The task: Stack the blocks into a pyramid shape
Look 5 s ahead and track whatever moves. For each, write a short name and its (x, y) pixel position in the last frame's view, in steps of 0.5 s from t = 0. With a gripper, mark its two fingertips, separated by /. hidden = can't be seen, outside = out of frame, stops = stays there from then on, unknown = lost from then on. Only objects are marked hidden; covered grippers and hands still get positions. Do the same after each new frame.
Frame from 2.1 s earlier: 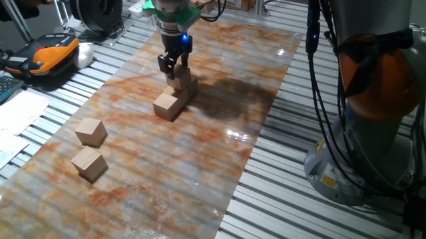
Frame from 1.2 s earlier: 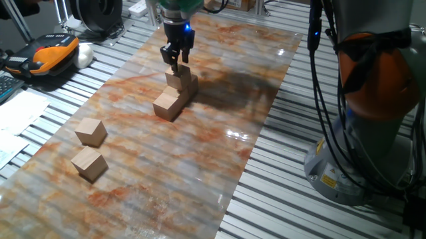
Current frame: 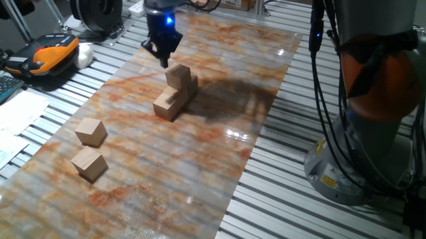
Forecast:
gripper: (165, 65)/(165, 65) (157, 76)/(157, 76) (155, 84)/(155, 84) (157, 91)/(157, 91) (161, 97)/(161, 97) stops

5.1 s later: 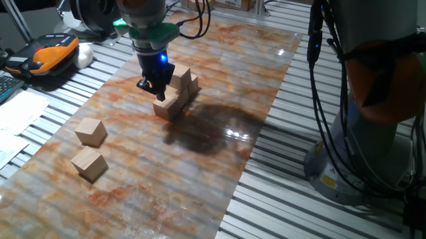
gripper: (161, 98)/(161, 98) (161, 98)/(161, 98) (158, 99)/(158, 99) (146, 104)/(146, 104) (131, 111)/(131, 111) (116, 121)/(116, 121) (102, 124)/(102, 124) (96, 130)/(96, 130) (87, 139)/(87, 139) (82, 143)/(82, 143) (81, 145)/(82, 144)

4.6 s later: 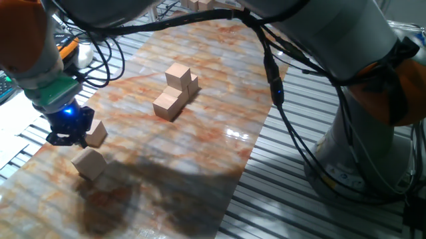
gripper: (82, 143)/(82, 143) (80, 146)/(83, 144) (76, 149)/(84, 143) (76, 150)/(85, 143) (72, 151)/(88, 139) (72, 153)/(87, 141) (68, 156)/(90, 141) (64, 161)/(92, 140) (69, 160)/(90, 141) stops

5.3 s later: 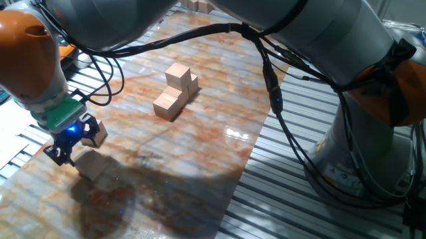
wooden cube: (89, 163) (89, 163) (89, 163) (89, 163) (89, 163) (89, 163) (90, 163) (89, 160) (88, 157) (90, 151) (97, 138)
gripper: (71, 161)/(91, 144) (71, 162)/(92, 145) (72, 163)/(92, 146) (73, 166)/(93, 149) (73, 166)/(94, 149) (74, 167)/(94, 149) (76, 166)/(93, 151) (77, 166)/(93, 150) (74, 162)/(92, 146) (74, 154)/(93, 140) (86, 138)/(104, 125)

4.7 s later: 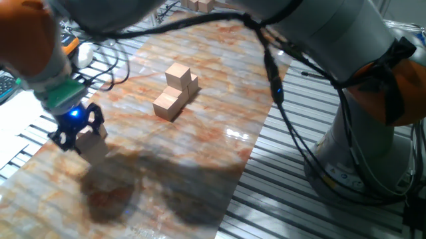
wooden cube: (91, 147) (101, 132) (113, 117) (126, 104) (136, 96) (141, 96) (146, 96) (151, 96) stops
gripper: (76, 151)/(95, 137) (88, 136)/(106, 122) (99, 117)/(116, 105) (114, 105)/(132, 94) (124, 97)/(142, 88) (134, 95)/(154, 89) (136, 93)/(156, 87) (142, 93)/(161, 90) (143, 92)/(162, 92) stops

